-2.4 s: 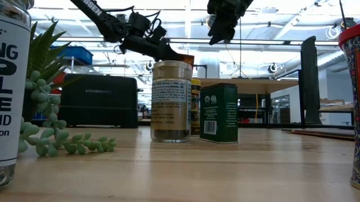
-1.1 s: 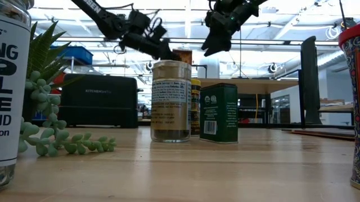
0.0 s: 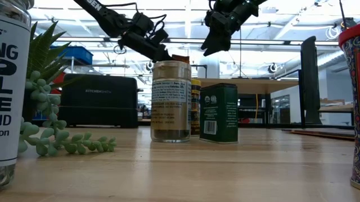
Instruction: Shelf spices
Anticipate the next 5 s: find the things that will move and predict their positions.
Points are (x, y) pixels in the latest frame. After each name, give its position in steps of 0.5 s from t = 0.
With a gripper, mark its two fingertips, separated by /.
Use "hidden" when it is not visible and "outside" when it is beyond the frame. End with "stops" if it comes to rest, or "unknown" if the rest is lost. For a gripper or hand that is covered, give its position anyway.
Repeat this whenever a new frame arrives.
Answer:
robot's left gripper: (180, 65)/(180, 65) (181, 65)/(181, 64) (181, 62)/(182, 62) (180, 56)/(181, 56) (174, 39)/(176, 39) (167, 12)/(168, 10) (165, 12)/(164, 9) (157, 24)/(153, 19) (151, 46)/(147, 42) (151, 56)/(148, 53) (151, 61)/(148, 57)
robot's right gripper: (203, 49)/(204, 54) (202, 49)/(204, 54) (203, 49)/(205, 55) (203, 49)/(205, 55) (203, 49)/(205, 55) (206, 45)/(208, 50) (224, 22)/(224, 30) (238, 10)/(232, 22) (237, 33)/(226, 45) (215, 43)/(205, 50) (206, 55)/(197, 64)

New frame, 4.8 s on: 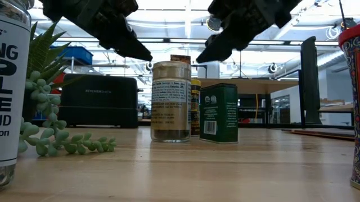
glass jar of tan spice: (171, 102) (171, 102) (171, 102) (171, 102) (171, 102) (170, 102) (167, 80) (179, 47) (192, 38) (216, 43) (228, 51)
robot's left gripper: (152, 58)/(149, 54) (151, 61)/(148, 57) (148, 58)/(144, 53) (148, 58)/(143, 53) (148, 58)/(143, 53) (148, 58)/(143, 53) (148, 59)/(144, 55) (152, 60)/(152, 58) (161, 40)/(162, 38) (160, 42)/(162, 40) (159, 44)/(161, 43)
robot's right gripper: (205, 54)/(197, 62) (199, 36)/(188, 47) (188, 38)/(174, 55) (173, 70)/(160, 81) (169, 73)/(159, 82) (170, 77)/(161, 82) (166, 57)/(159, 65) (178, 24)/(180, 33) (188, 19)/(194, 26) (214, 35)/(222, 39) (222, 47)/(229, 50)

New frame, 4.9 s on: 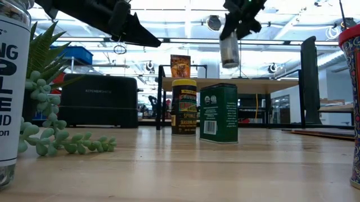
glass jar of tan spice: (229, 48) (224, 63) (224, 64) (223, 64) (226, 62) (228, 59) (221, 62) (216, 65) (214, 68) (211, 68) (210, 68)
robot's left gripper: (159, 44)/(161, 43) (160, 43)/(161, 42) (159, 45)/(161, 44) (158, 47)/(159, 46) (157, 49)/(159, 48) stops
robot's right gripper: (222, 41)/(229, 44) (217, 56)/(224, 60) (217, 59)/(224, 63) (215, 59)/(222, 63) (219, 55)/(225, 58) (221, 50)/(227, 53) (216, 55)/(222, 58) (212, 59)/(218, 62) (208, 62)/(214, 65) (206, 60)/(211, 64) (204, 59)/(210, 63)

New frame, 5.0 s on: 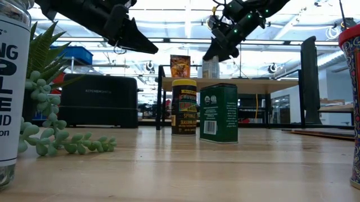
robot's left gripper: (157, 51)/(158, 50) (156, 52)/(158, 50) (158, 50)/(158, 48) (158, 29)/(153, 22) (159, 31)/(154, 24) (161, 35)/(158, 29) (163, 35)/(161, 28) (162, 24)/(158, 15) outside outside outside
robot's right gripper: (204, 59)/(210, 63) (204, 54)/(210, 58) (212, 31)/(217, 37) (249, 4)/(239, 21) outside/(293, 1) outside/(358, 4) outside outside outside outside outside/(356, 61)

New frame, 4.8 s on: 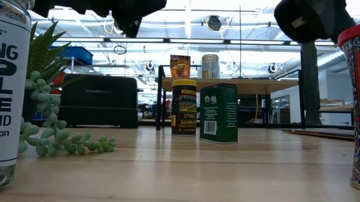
patterned smoked paprika tin: (355, 105) hidden (353, 100) (338, 102) (323, 103) (319, 104) stops
robot's left gripper: outside outside outside outside outside outside outside outside outside outside (249, 34)/outside
robot's right gripper: outside/(340, 40) outside/(355, 90) outside/(347, 73) outside outside outside outside outside outside outside outside

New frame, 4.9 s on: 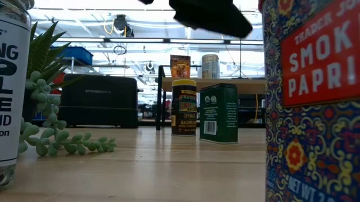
patterned smoked paprika tin: (319, 104) (320, 104) (325, 103) (322, 103) (302, 103) (309, 103) (295, 104) (266, 104) (253, 104) (249, 105) (255, 105)
robot's left gripper: (247, 30)/outside (260, 22)/outside (283, 30)/outside (277, 51)/(280, 27) (245, 48)/(245, 39) (221, 28)/outside (220, 25)/outside (222, 43)/(198, 34) (221, 42)/(190, 32) (221, 48)/(190, 39) (229, 42)/(193, 28)
robot's right gripper: outside outside outside outside outside outside outside outside/(267, 61) outside/(238, 45) (307, 16)/(258, 67) outside/(303, 61)

